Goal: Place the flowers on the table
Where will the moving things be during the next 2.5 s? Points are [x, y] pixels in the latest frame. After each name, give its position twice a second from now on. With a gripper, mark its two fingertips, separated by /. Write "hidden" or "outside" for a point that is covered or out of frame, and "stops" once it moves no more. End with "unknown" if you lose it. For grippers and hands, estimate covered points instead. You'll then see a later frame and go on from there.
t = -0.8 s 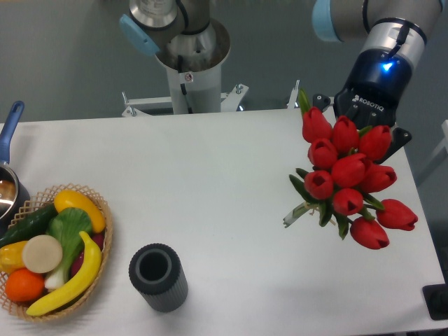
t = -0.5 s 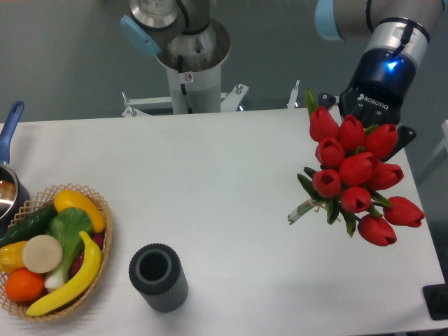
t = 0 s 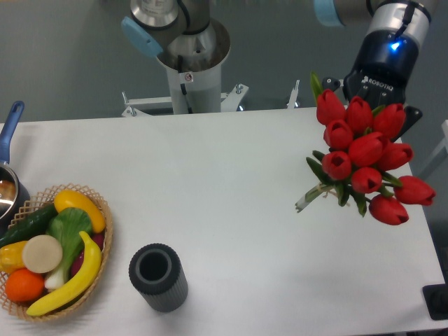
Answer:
red tulip bouquet: [363, 157] [380, 165] [338, 194] [307, 221] [313, 245] [316, 258]
gripper: [358, 165]/[331, 155] [379, 166]/[352, 160] [351, 187]/[330, 184] [316, 198]/[299, 193] [295, 216]/[281, 209] [319, 219]/[289, 206]

